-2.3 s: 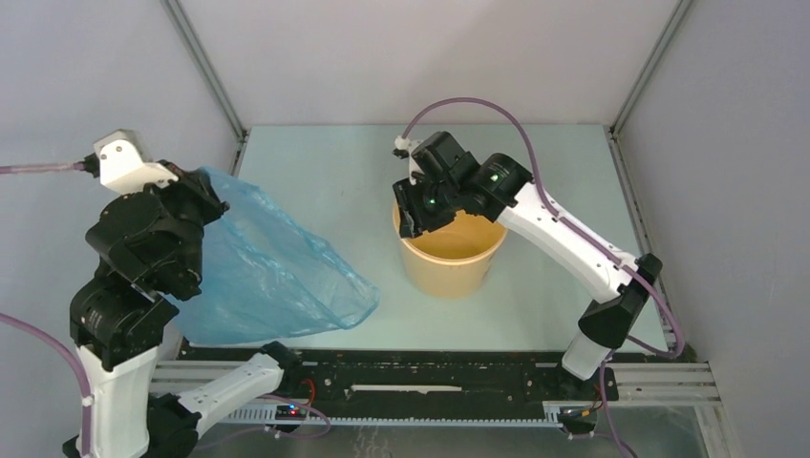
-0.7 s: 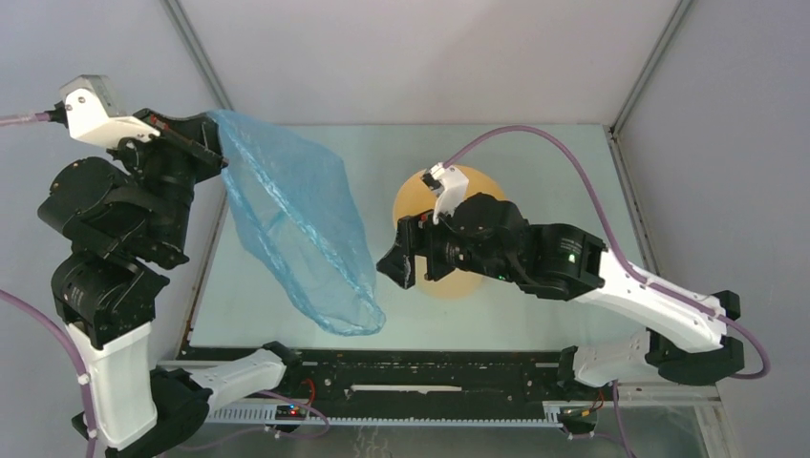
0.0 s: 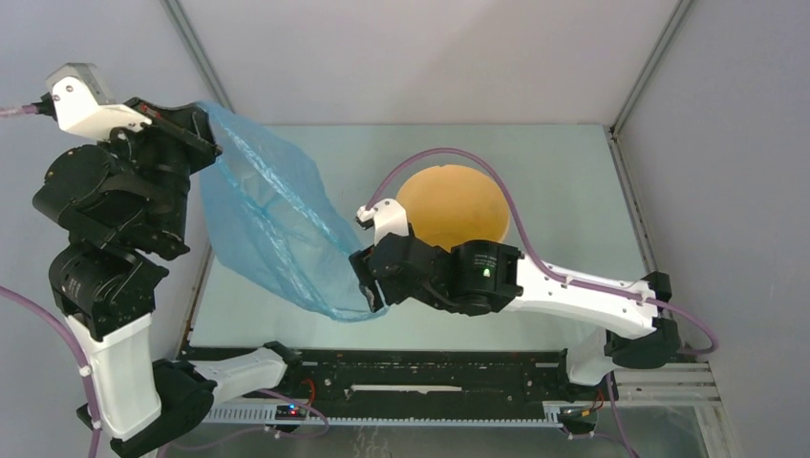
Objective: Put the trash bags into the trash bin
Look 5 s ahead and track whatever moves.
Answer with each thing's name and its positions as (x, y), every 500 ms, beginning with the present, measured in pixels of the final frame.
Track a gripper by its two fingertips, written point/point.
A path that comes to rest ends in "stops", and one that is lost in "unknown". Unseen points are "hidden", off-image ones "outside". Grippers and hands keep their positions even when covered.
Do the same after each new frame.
blue plastic trash bag: (278, 218) (303, 200) (424, 166) (475, 172) (425, 189) (416, 194) (417, 197) (421, 198) (425, 200) (417, 211) (415, 215)
robot's left gripper: (205, 100)/(205, 100) (211, 93)/(211, 93) (350, 47)/(350, 47) (420, 85)/(420, 85) (356, 106)/(356, 106) (381, 114)/(381, 114) (384, 128)/(384, 128) (376, 133)/(376, 133) (379, 137)/(379, 137) (381, 138)/(381, 138) (387, 136)/(387, 136)
robot's right gripper: (363, 286)/(390, 268) (393, 198)/(393, 198) (572, 139)/(572, 139) (539, 162)/(539, 162) (449, 175)/(449, 175) (480, 182)/(480, 182) (465, 210)/(470, 213) (533, 147)/(544, 160) (499, 119)/(510, 143) (449, 200)/(462, 207) (442, 217)/(457, 219)

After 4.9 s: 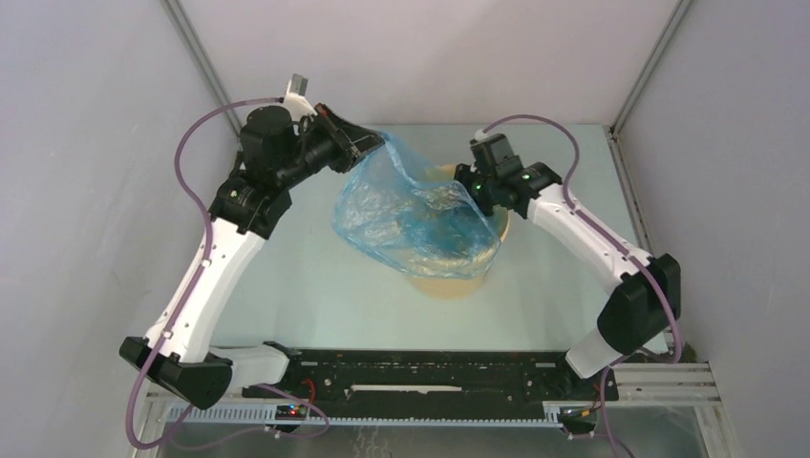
blue plastic trash bag: (415, 215) (416, 213) (418, 210) (419, 210) (421, 209) (434, 201) (440, 200) (445, 199) (454, 204) (448, 205) (448, 206)
robot's left gripper: (387, 136)/(387, 136) (392, 141)/(392, 141) (396, 143)/(396, 143) (402, 143)/(402, 143) (400, 142)/(400, 142) (357, 148)/(376, 127) (351, 176)/(356, 169) (427, 185)/(434, 180) (426, 216)/(433, 214) (351, 185)/(378, 168) (381, 186)/(395, 177)
robot's right gripper: (444, 213)/(458, 216) (463, 180)/(491, 185) (486, 195)/(517, 203) (475, 218)/(505, 222) (479, 221)/(497, 223) (523, 199)/(523, 199) (525, 209)/(525, 209) (523, 209)/(523, 209) stops

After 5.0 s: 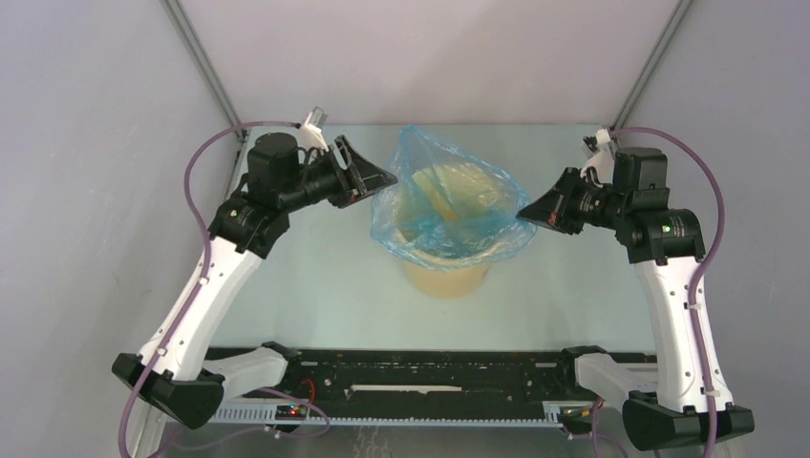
robot's left gripper: (383, 186)/(395, 178) (398, 201)/(398, 201) (395, 189)/(395, 189) (395, 187)/(395, 187) (391, 188)/(391, 188) (392, 197)/(392, 197) (388, 191)/(388, 191) (391, 192)/(391, 192) (384, 195)/(384, 195) (380, 195)/(380, 195) (378, 194)/(378, 194)
robot's right gripper: (520, 213)/(520, 213) (520, 222)/(520, 222) (522, 221)/(527, 223) (496, 182)/(516, 182) (433, 246)/(443, 244) (427, 238)/(443, 235) (426, 196)/(440, 195) (423, 224)/(448, 220) (470, 175)/(500, 171) (481, 178)/(499, 179) (487, 177)/(487, 177)

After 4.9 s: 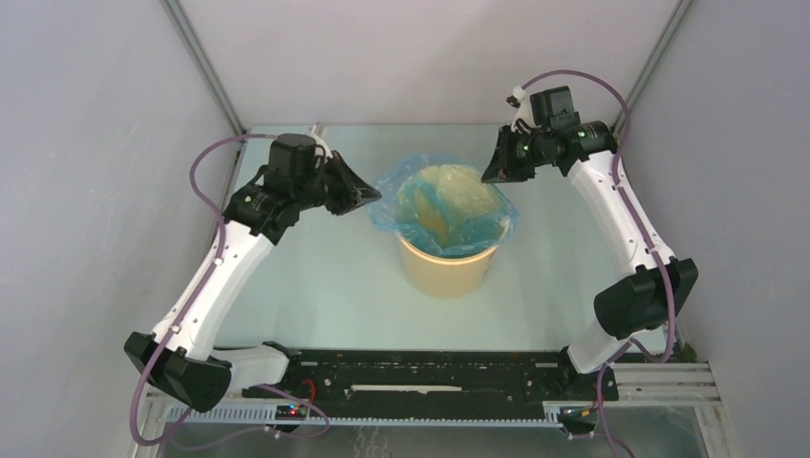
robot's left gripper: (378, 194)/(378, 194) (376, 183)/(376, 183) (377, 184)/(377, 184) (382, 212)/(385, 210) (376, 231)/(391, 221) (356, 224)/(379, 202) (372, 213)/(383, 191) (372, 225)/(386, 202) (383, 219)/(387, 211) (387, 233)/(387, 233) (387, 249)/(387, 249)
robot's right gripper: (485, 179)/(488, 179) (503, 172)/(503, 172) (502, 182)/(502, 182) (507, 207)/(507, 207) (517, 211)/(517, 211) (525, 205)/(550, 218) (520, 193)/(532, 220) (511, 205)/(521, 231) (509, 220)/(510, 222) (511, 252)/(511, 252) (510, 267)/(510, 267)

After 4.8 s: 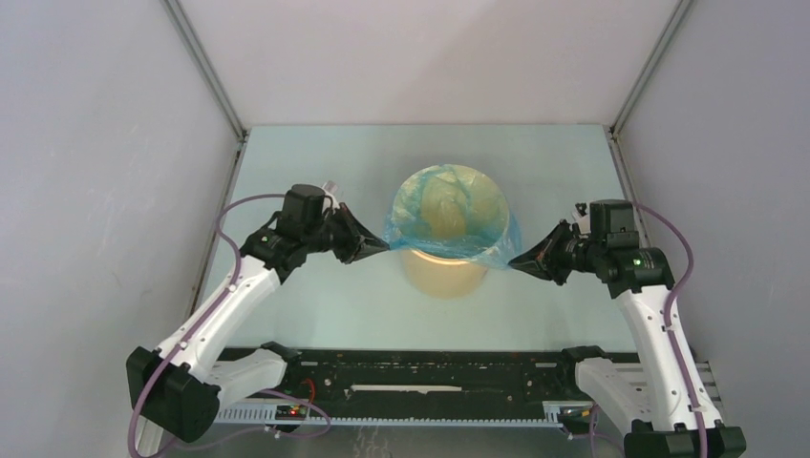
robot's left gripper: (387, 246)/(387, 246) (385, 252)/(385, 252) (391, 250)/(391, 250) (371, 243)/(383, 233) (378, 230)/(389, 216) (397, 237)/(403, 230) (385, 233)/(398, 220) (385, 233)/(399, 221) (388, 237)/(401, 225) stops
robot's right gripper: (511, 263)/(511, 263) (510, 268)/(510, 268) (507, 259)/(508, 261) (528, 220)/(536, 232) (516, 198)/(522, 209) (508, 225)/(508, 225) (526, 210)/(535, 222) (508, 234)/(522, 245) (522, 185)/(540, 195) (438, 226)/(460, 224) (436, 239)/(462, 236)

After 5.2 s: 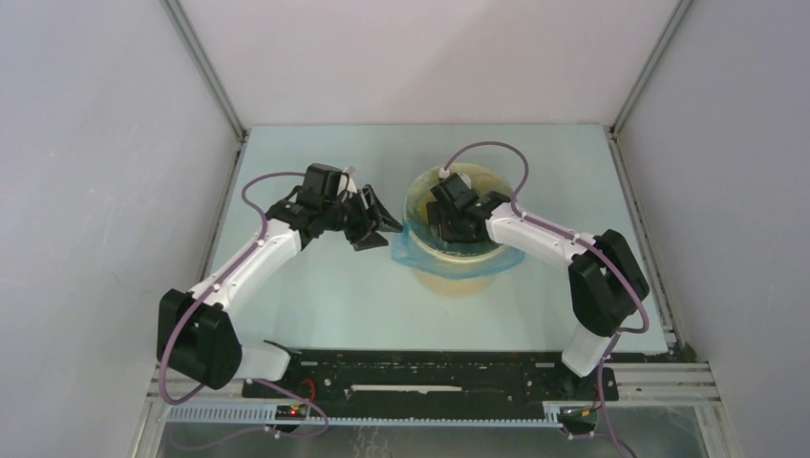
robot's left gripper: (389, 242)/(403, 230) (388, 243)/(403, 231) (388, 243)/(403, 231) (389, 244)/(404, 232) (391, 245)/(406, 233) (391, 246)/(406, 233) (384, 245)/(404, 231) (372, 245)/(395, 231) (360, 243)/(385, 230) (309, 186)/(339, 174) (186, 122)/(222, 111)
robot's right gripper: (436, 242)/(464, 239) (442, 227)/(475, 225) (434, 245)/(467, 241) (428, 251)/(459, 248) (427, 258)/(457, 254) (423, 232)/(456, 230) (440, 217)/(476, 216) (450, 208)/(477, 206) (430, 243)/(440, 243) (470, 187)/(500, 185) (599, 146)/(633, 144)

